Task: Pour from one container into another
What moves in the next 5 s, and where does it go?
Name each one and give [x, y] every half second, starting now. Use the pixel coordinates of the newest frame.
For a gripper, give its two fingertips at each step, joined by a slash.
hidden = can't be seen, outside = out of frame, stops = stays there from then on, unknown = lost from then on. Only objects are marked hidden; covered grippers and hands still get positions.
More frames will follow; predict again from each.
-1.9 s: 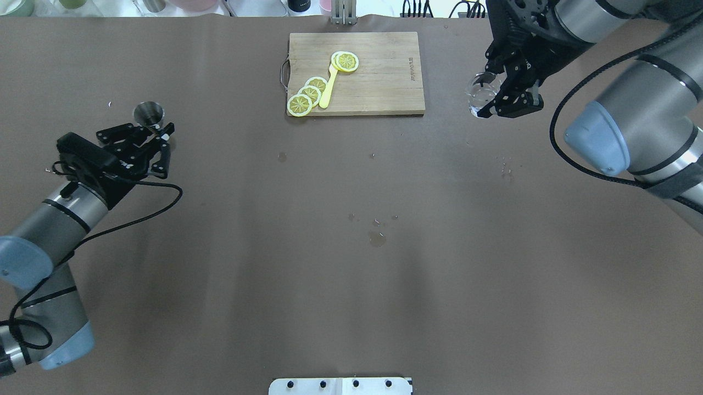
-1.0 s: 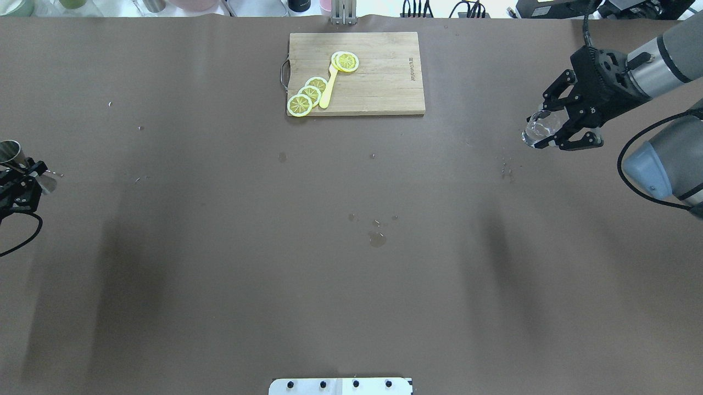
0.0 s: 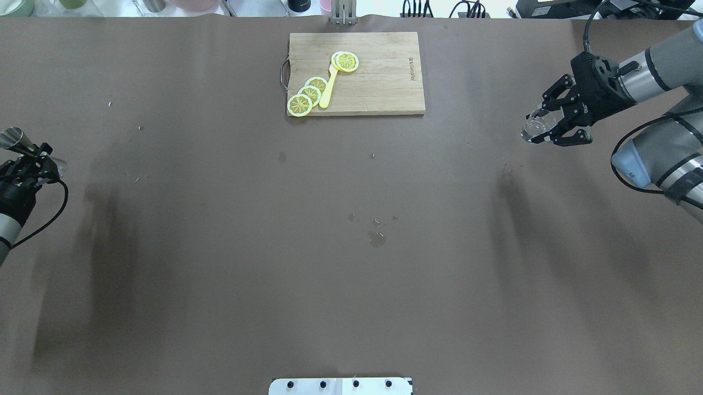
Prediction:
steel jigger: [31, 150] [52, 147] [67, 146] [78, 150] [85, 153] [89, 158] stops
small clear glass cup: [536, 128] [516, 130] [495, 143] [491, 150] [490, 151] [486, 155] [480, 160] [473, 164] [472, 166] stops
robot's left gripper: [40, 146]/[49, 145] [62, 140]/[71, 139] [74, 141]/[83, 140] [84, 144]/[93, 143] [90, 149]/[99, 147] [89, 151]/[104, 148] [80, 154]/[114, 148] [65, 162]/[105, 155] [55, 172]/[97, 166] [55, 174]/[98, 169] [70, 170]/[116, 166]
robot's right gripper: [532, 141]/[527, 121] [505, 143]/[501, 123] [492, 154]/[488, 135] [488, 162]/[484, 143] [488, 160]/[485, 142] [487, 163]/[483, 144] [478, 167]/[474, 149] [472, 172]/[468, 153] [470, 174]/[466, 156] [469, 176]/[465, 157] [472, 181]/[466, 150]

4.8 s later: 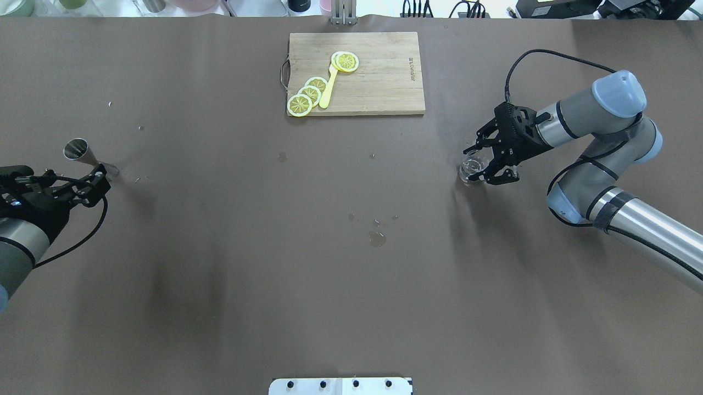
robot's left gripper: [57, 172]/[103, 167] [95, 156]/[142, 162] [65, 120]/[115, 126] [1, 124]/[51, 117] outside outside outside outside outside outside outside
robot's right gripper: [469, 178]/[465, 155] [473, 183]/[466, 148] [474, 184]/[467, 150] [475, 188]/[466, 153] [471, 185]/[463, 150] [461, 167]/[456, 131] [445, 109]/[454, 75] [451, 57]/[474, 29] [487, 42]/[518, 19] [548, 45]/[586, 29] [613, 66]/[657, 60]

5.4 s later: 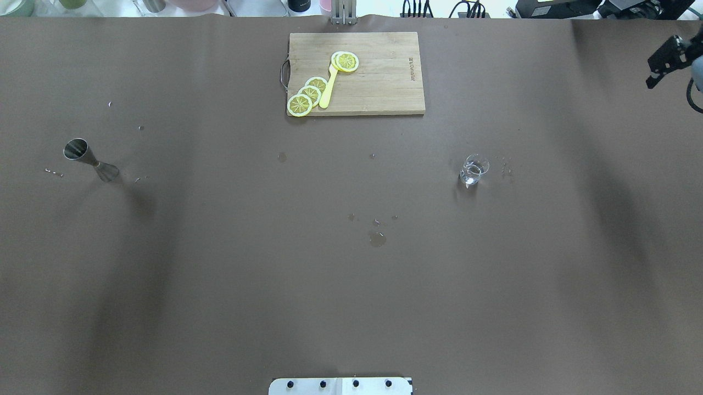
robot's right gripper: [651, 88]/[697, 89] outside outside outside outside outside outside stops

